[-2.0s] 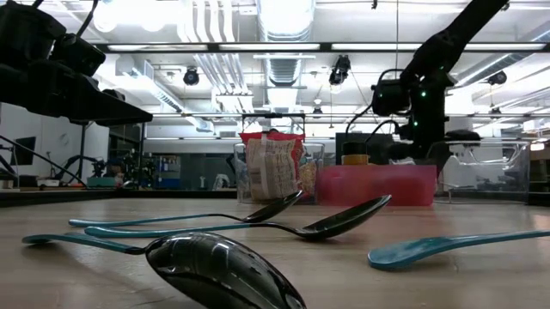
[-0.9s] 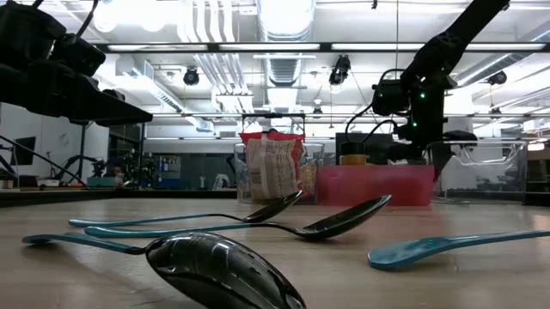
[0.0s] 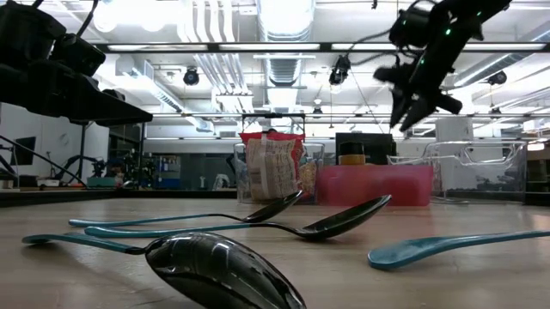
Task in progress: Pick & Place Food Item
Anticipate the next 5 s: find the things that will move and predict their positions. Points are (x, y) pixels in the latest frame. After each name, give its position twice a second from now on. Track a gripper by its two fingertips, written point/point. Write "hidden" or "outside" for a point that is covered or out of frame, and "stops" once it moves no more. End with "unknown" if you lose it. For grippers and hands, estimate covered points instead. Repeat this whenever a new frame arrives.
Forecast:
robot's right gripper: (390, 129)/(399, 133) (385, 107)/(390, 114) (427, 118)/(422, 124) (537, 140)/(504, 156) outside/(547, 183) outside outside outside outside outside outside

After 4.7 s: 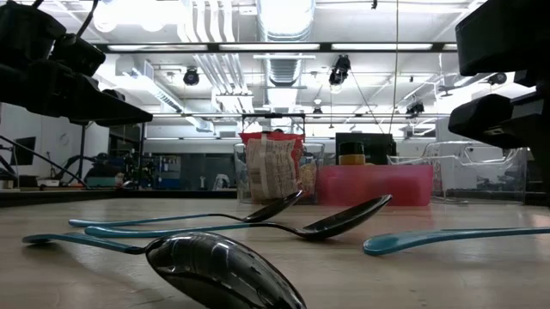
teal-handled metal spoon: (531, 235) (524, 233) (517, 230) (511, 228) stops
robot's right gripper: outside (533, 187)/(526, 186) (493, 109)/(487, 110) (494, 126)/(490, 127) (539, 163)/(535, 165) outside/(510, 165) outside/(526, 187) outside/(535, 222) outside/(542, 229) outside/(533, 227) outside/(541, 228)

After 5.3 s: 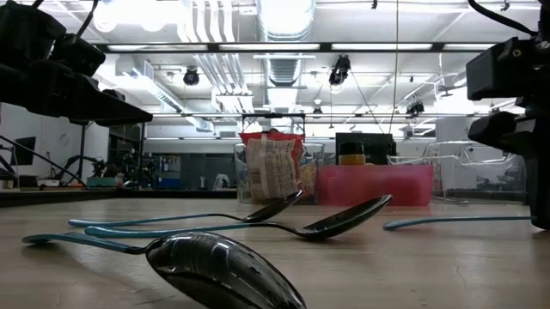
teal-handled metal spoon: (509, 222) (509, 222) (509, 221) (490, 163) (464, 88) (451, 90) (440, 96) (444, 121) (453, 146) (458, 166) (457, 182)
robot's right gripper: outside outside outside (511, 164)/(509, 164) (456, 93)/(457, 93) (433, 81)/(435, 81) (436, 99)/(438, 99) (432, 124)/(433, 124) (444, 152)/(446, 151) (445, 167)/(446, 167) (451, 185)/(453, 185)

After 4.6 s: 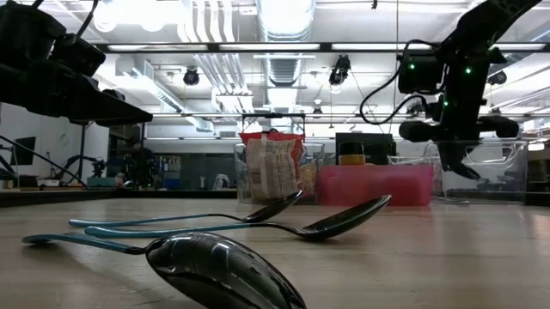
teal-handled metal spoon: (458, 170) (456, 186) (455, 195) stops
teal-handled metal spoon: (198, 215) (198, 215) (198, 215) (198, 215) (198, 215) (198, 215) (198, 215) (198, 215) (193, 215) (187, 215) (178, 217)
robot's right gripper: (446, 171)/(448, 171) (451, 186)/(453, 186) (447, 187)/(458, 187) (438, 179)/(449, 179) (410, 148)/(419, 149) (372, 104)/(379, 108) (349, 88)/(356, 99) (310, 150)/(320, 162) (295, 178)/(305, 192) (278, 203)/(290, 215) (270, 201)/(281, 212)

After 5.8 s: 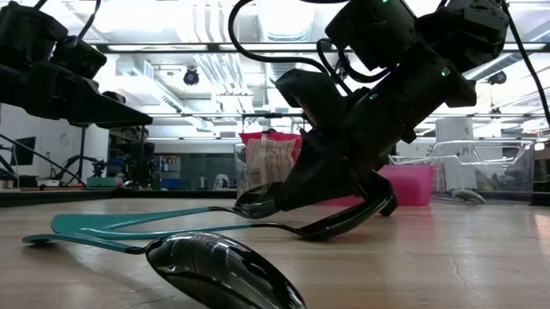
teal-handled metal spoon: (180, 212) (177, 210) (181, 201) (199, 169) (231, 112) (311, 53) (361, 38) (378, 67) (398, 105) (410, 115) (422, 125)
robot's right gripper: (277, 208)/(279, 209) (278, 208)/(278, 209) (271, 192)/(271, 192) (279, 151)/(279, 151) (300, 95)/(300, 95) (368, 41)/(368, 42) (404, 19)/(404, 19) (413, 46)/(413, 46) (428, 92)/(428, 92) (443, 105)/(443, 105) (450, 104)/(450, 104)

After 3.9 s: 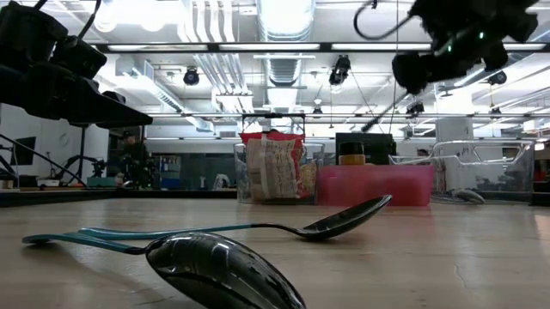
teal-handled metal spoon: (395, 103) (407, 113) (419, 123) (430, 135) (438, 151) (446, 167) (465, 188) (472, 197) stops
robot's right gripper: (424, 81)/(424, 81) (441, 106)/(441, 105) (447, 103)/(447, 103) (461, 108)/(461, 108) (471, 136)/(471, 136) (480, 157)/(480, 156) (484, 163)/(486, 163) (482, 164)/(489, 163) (459, 141)/(466, 141) (426, 111)/(431, 112) (374, 84)/(377, 89)

